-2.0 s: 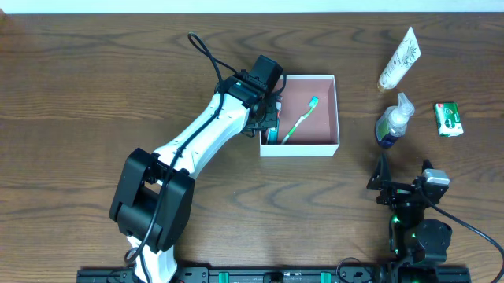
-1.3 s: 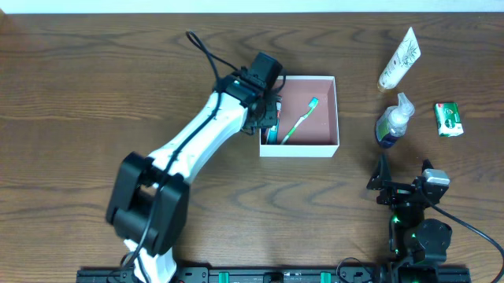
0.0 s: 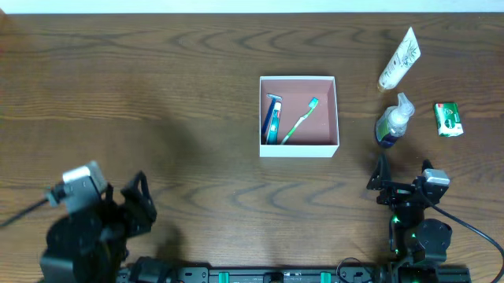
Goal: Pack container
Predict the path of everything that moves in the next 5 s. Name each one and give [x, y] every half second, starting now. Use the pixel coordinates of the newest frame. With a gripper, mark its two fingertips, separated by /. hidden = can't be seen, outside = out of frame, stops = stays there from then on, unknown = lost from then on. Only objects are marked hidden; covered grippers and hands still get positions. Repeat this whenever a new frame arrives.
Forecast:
clear pump bottle with blue liquid: [393, 123] [393, 123] [393, 123] [393, 123] [393, 123] [393, 123] [393, 123] [393, 123] [392, 123] [391, 123] [371, 93]
left gripper: [109, 186]/[142, 172] [110, 194]/[154, 182] stops
right gripper: [383, 155]/[427, 160] [384, 151]/[431, 154] [387, 144]/[439, 143] [389, 137]/[447, 132] [393, 124]/[441, 121] [391, 117]/[429, 114] [389, 116]/[422, 110] [393, 115]/[412, 112] [395, 115]/[410, 113] [394, 107]/[410, 107] [376, 80]/[391, 79]

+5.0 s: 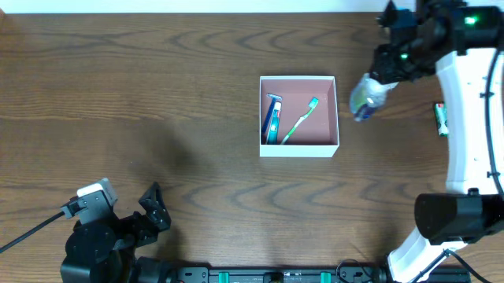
clear pump bottle with blue liquid: [371, 93] [327, 84] [315, 91] [318, 93] [323, 94] [324, 94] [324, 97] [325, 101] stops
right gripper: [376, 80]/[391, 79] [329, 75]/[345, 75] [313, 78]/[328, 77] [313, 79]/[328, 78] [315, 80]/[332, 78] [316, 80]/[332, 79] [317, 80]/[339, 78] [318, 81]/[347, 77] [321, 86]/[350, 82] [324, 93]/[351, 87] [326, 93]/[351, 88]

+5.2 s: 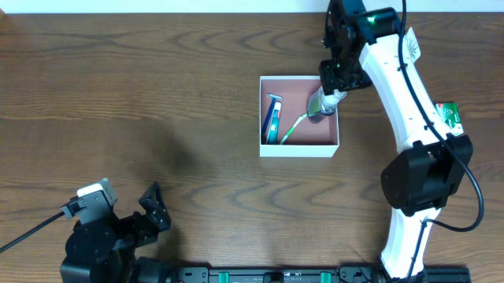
right gripper: [326, 94]/[351, 88] [329, 96]/[345, 92] [328, 94]/[343, 92] [328, 91]/[343, 88] [327, 88]/[342, 86] [325, 90]/[340, 88] stops

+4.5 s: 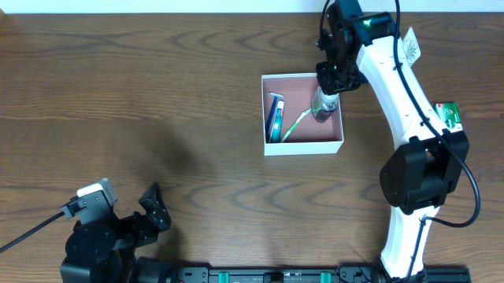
right gripper: [324, 93]/[339, 90] [323, 94]/[339, 92] [322, 95]/[338, 93] [321, 93]/[337, 91] [320, 88]/[336, 86] [320, 87]/[336, 85] [319, 83]/[339, 80] [318, 73]/[346, 68] [345, 74]/[379, 70] [415, 88]/[452, 91] [444, 105]/[482, 107]

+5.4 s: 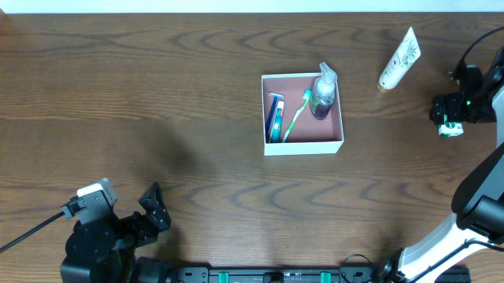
green and white soap box: [448, 119] [448, 119] [448, 119] [448, 119] [447, 119] [449, 108] [439, 78] [392, 48] [347, 61] [302, 75] [298, 95]
right gripper: [436, 123]/[469, 122] [436, 126]/[469, 124] [432, 126]/[466, 126] [432, 127]/[465, 127] [433, 127]/[462, 127] [440, 113]/[464, 115] [428, 80]/[454, 85] [379, 50]/[408, 55] [334, 65]/[363, 66] [289, 79]/[318, 77] [283, 98]/[313, 97]

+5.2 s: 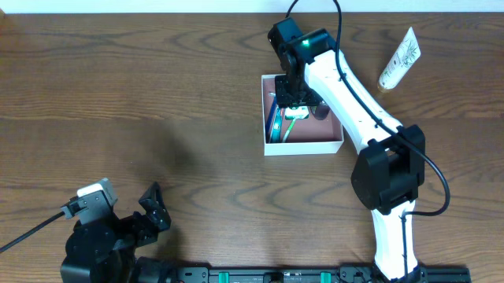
green and white soap box: [296, 103] [295, 111] [296, 115] [299, 113] [303, 111] [303, 111] [304, 113] stops
right gripper: [281, 106]/[310, 105] [280, 115]/[308, 113] [282, 119]/[310, 118] [284, 118]/[313, 116] [287, 116]/[316, 115] [287, 114]/[316, 112] [282, 102]/[315, 99] [278, 90]/[314, 86] [301, 77]/[338, 74] [364, 62]/[401, 62] [402, 53]/[438, 55]

